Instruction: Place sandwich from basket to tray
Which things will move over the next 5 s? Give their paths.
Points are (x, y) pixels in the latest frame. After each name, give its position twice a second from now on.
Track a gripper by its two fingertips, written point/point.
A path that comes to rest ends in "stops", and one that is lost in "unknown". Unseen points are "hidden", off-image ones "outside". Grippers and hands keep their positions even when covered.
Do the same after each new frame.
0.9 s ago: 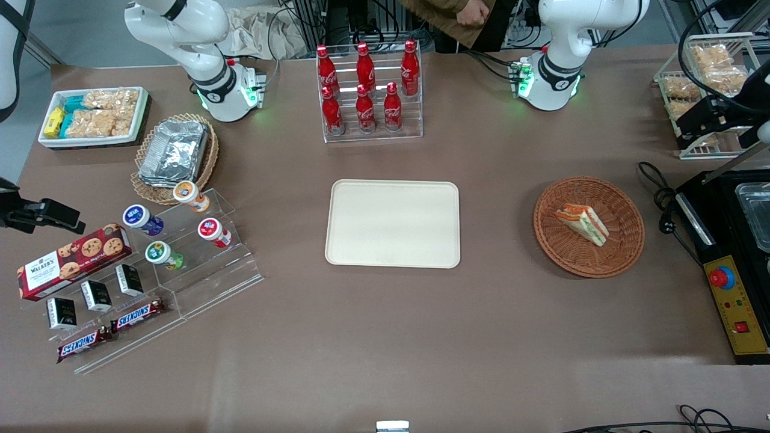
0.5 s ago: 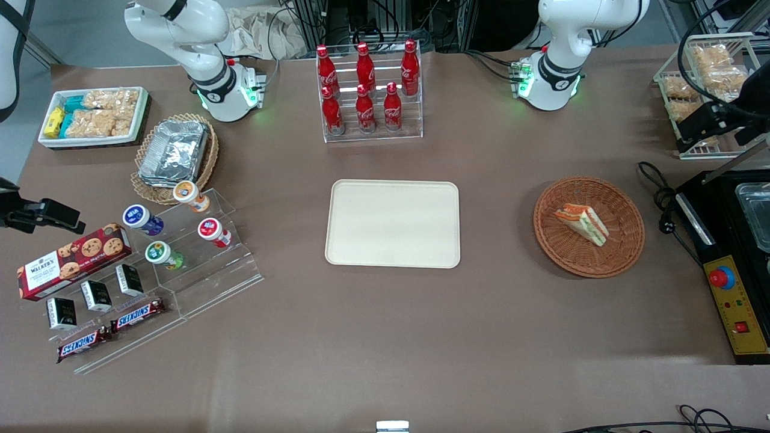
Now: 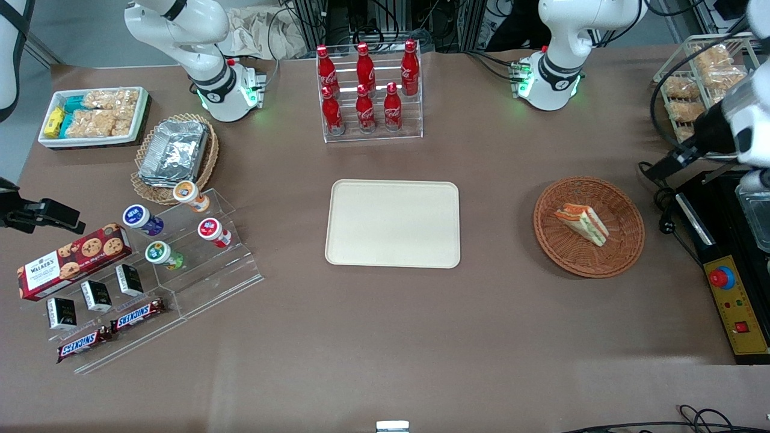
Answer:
wrapped triangular sandwich: (584, 224) (584, 224) (584, 224) (584, 224) (583, 225) (595, 206) (571, 178) (524, 195) (477, 212) (436, 226) (436, 226)
right gripper: (644, 171)/(653, 182) (617, 200)/(626, 203) (590, 229)/(599, 224) (585, 229)/(594, 223) (581, 229)/(589, 222) (594, 205)/(602, 199) (558, 164)/(571, 160) (513, 188)/(527, 185) (468, 212)/(482, 210) (428, 231)/(444, 232) (423, 226)/(441, 230)

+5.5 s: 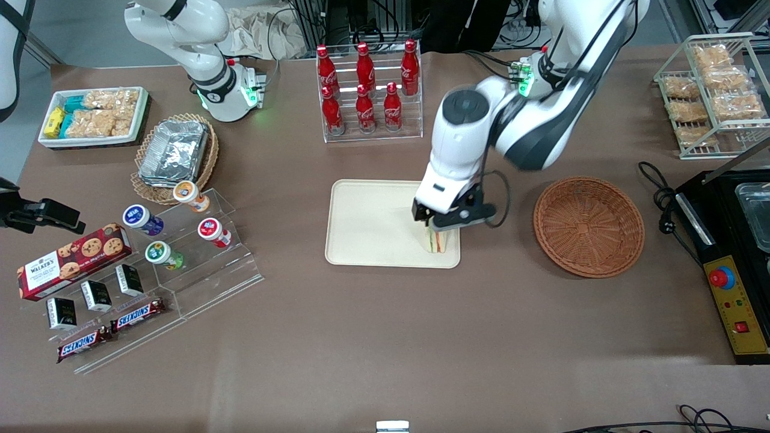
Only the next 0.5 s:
right gripper: (419, 220)/(438, 227) (509, 190)/(524, 194)

